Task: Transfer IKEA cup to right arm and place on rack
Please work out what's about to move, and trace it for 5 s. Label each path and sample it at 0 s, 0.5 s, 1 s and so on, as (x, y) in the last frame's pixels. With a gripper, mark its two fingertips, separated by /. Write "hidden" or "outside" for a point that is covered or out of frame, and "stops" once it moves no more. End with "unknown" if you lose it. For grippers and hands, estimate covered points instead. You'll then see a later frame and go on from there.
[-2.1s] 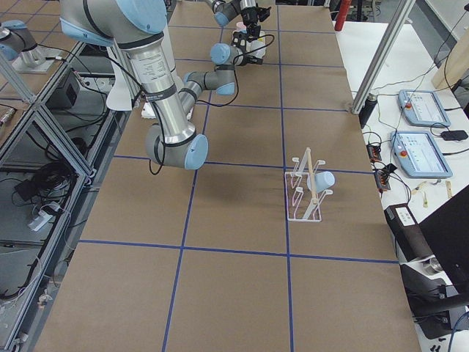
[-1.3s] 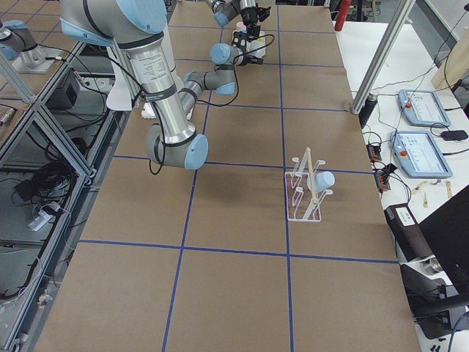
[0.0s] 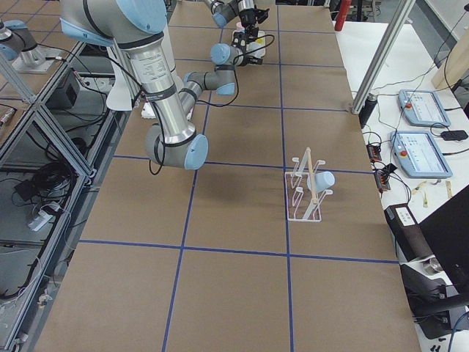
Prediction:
pale grey cup: (258, 49) (258, 49) (258, 49) (270, 64) (291, 89) (315, 115) (332, 142) (344, 164) (344, 176) (344, 182) (341, 186)
robot's left gripper: (254, 51)/(254, 51) (253, 52)/(254, 51) (253, 49)/(256, 44) (256, 42)/(256, 40) stops
robot's right gripper: (248, 59)/(260, 61) (249, 58)/(260, 60) (250, 58)/(261, 61) (261, 71)/(271, 73) (285, 101)/(296, 101) (309, 122)/(324, 116) (332, 147)/(349, 138) (340, 171)/(356, 162) (339, 184)/(354, 175) (339, 192)/(354, 182) (333, 201)/(348, 192)

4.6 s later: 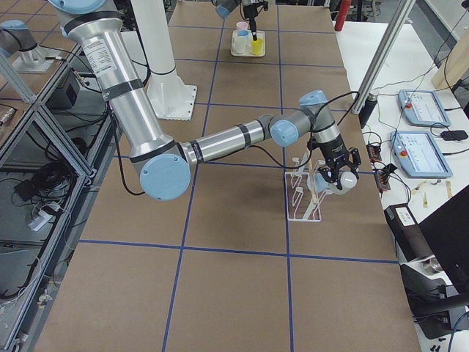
pale grey cup: (344, 183) (341, 187) (337, 191) (333, 194) (331, 193) (330, 194) (329, 196) stops
robot's left gripper: (256, 41)/(256, 40) (256, 41)/(256, 40) (256, 41)/(256, 40) (256, 41)/(256, 40) (256, 41)/(256, 41) (256, 41)/(256, 41) (256, 41)/(256, 41) (256, 41)/(256, 40) (259, 36)/(258, 36) (268, 19)/(264, 22) (273, 9)/(268, 16)
robot's right gripper: (338, 195)/(352, 185) (333, 200)/(347, 192) (330, 200)/(344, 191) (330, 200)/(344, 191) (329, 199)/(343, 189) (329, 198)/(342, 189) (327, 197)/(343, 186) (327, 192)/(345, 179) (322, 168)/(341, 155) (305, 143)/(326, 134) (283, 120)/(302, 120)

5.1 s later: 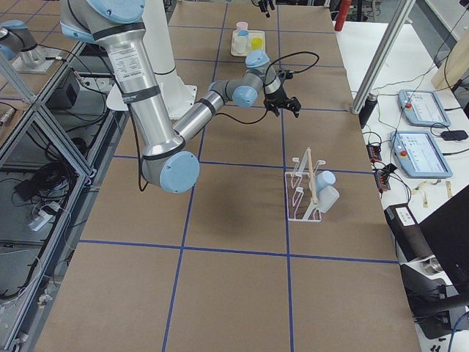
robot's left gripper: (273, 10)/(269, 18) (265, 28)/(260, 34) (260, 32)/(255, 39) (259, 34)/(255, 40) (259, 37)/(256, 41) (258, 39)/(257, 41) (258, 40)/(258, 41) (261, 37)/(261, 38) (261, 32)/(261, 32) (261, 30)/(261, 30) (257, 35)/(257, 35)
robot's right gripper: (278, 114)/(295, 115) (270, 105)/(286, 108) (269, 105)/(285, 108) (269, 105)/(285, 108) (269, 105)/(285, 109) (269, 106)/(285, 109) (269, 106)/(285, 109) (268, 106)/(284, 109) (266, 104)/(282, 106) (258, 97)/(273, 100) (246, 88)/(262, 91)

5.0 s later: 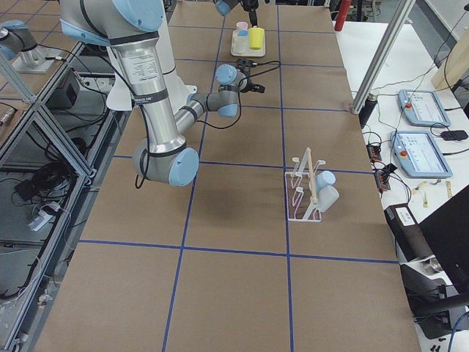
yellow cup: (256, 38) (252, 46) (249, 54) (246, 61) (243, 63) (241, 66) (241, 67) (241, 68) (240, 69) (242, 70) (254, 78)
robot's left gripper: (257, 35)/(257, 35) (250, 45)/(250, 45) (249, 52)/(249, 52) (247, 58)/(247, 58) (243, 61)/(243, 61) (242, 64)/(242, 64) stops
robot's right gripper: (246, 88)/(262, 91) (240, 84)/(256, 88) (236, 80)/(251, 84) (233, 77)/(249, 81) stops

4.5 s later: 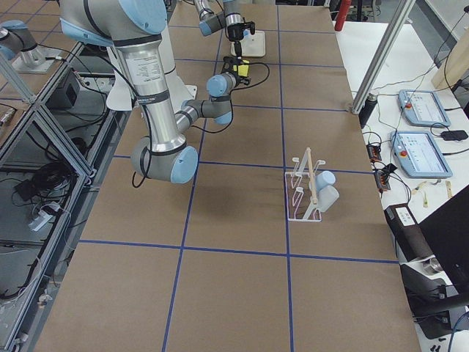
yellow cup: (240, 69) (253, 77) (265, 86) (277, 94) (304, 110) (332, 126) (345, 140) (338, 151) (334, 154) (331, 157) (327, 160)
robot's left gripper: (242, 66)/(242, 66) (242, 66)/(241, 64) (249, 60)/(247, 58) (258, 51)/(255, 52) stops
robot's right gripper: (235, 74)/(247, 77) (236, 75)/(247, 78) (245, 82)/(256, 85) (276, 104)/(287, 106) (306, 115)/(319, 110) (336, 132)/(350, 122) (347, 149)/(360, 137) (339, 157)/(351, 146) (335, 160)/(346, 149) (329, 163)/(341, 152) (325, 165)/(337, 155)

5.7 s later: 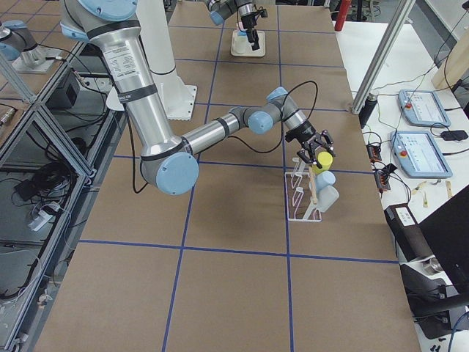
robot's left gripper: (259, 49)/(255, 50) (259, 49)/(255, 50) (258, 47)/(255, 48) (258, 34)/(253, 38) (254, 27)/(249, 32) (255, 16)/(249, 23) (255, 11)/(248, 18) (252, 13)/(247, 19) (250, 18)/(244, 23) (249, 21)/(244, 25) (247, 24)/(247, 25)
robot's right gripper: (321, 168)/(333, 157) (319, 166)/(335, 152) (316, 149)/(333, 135) (297, 127)/(316, 118) (277, 107)/(292, 107) (270, 97)/(284, 100) stops

